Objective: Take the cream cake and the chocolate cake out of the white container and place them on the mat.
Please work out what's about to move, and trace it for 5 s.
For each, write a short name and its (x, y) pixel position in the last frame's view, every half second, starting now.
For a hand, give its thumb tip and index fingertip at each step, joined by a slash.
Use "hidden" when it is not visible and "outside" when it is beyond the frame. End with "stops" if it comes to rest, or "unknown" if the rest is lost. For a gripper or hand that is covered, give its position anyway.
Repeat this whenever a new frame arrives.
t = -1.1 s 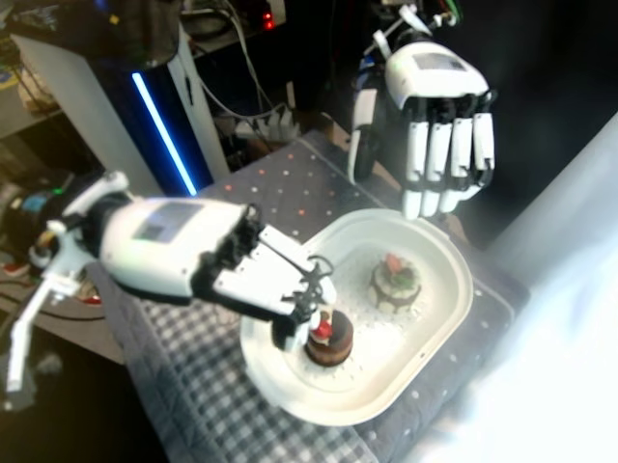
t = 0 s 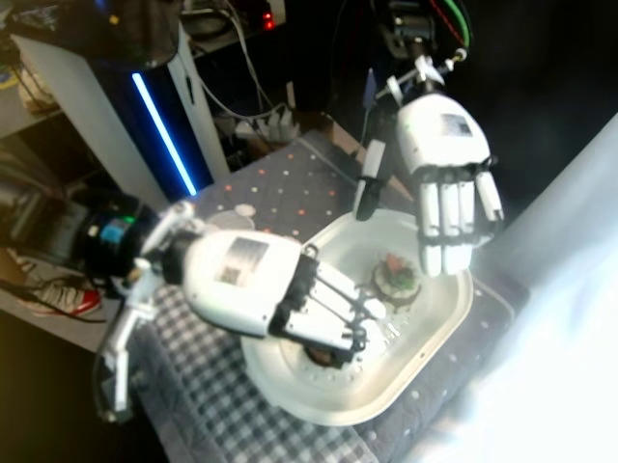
chocolate cake with red cherry: (329, 338) hidden hidden hidden hidden hidden (263, 268) (231, 256) (217, 249) stops
cream cake with fruit topping: (395, 284) (394, 284) (393, 284) (389, 274) (382, 247) (375, 220) (355, 199) (317, 186) (296, 182) (289, 182) (289, 182)
left robot hand: (309, 299)/(380, 313) (310, 308)/(372, 322) (312, 316)/(363, 331) (305, 312)/(349, 325) (285, 289)/(327, 295) (265, 266)/(306, 266) (240, 249)/(279, 248) (209, 239)/(245, 248) (194, 230)/(236, 244) (175, 221)/(230, 239) (102, 218)/(170, 240)
right robot hand: (361, 217)/(432, 274) (370, 236)/(423, 287) (378, 256)/(415, 301) (380, 257)/(406, 297) (371, 230)/(396, 269) (362, 204)/(386, 240) (344, 183)/(364, 216) (309, 171)/(326, 199) (285, 163)/(309, 198) (277, 154)/(319, 194) (311, 124)/(377, 135)

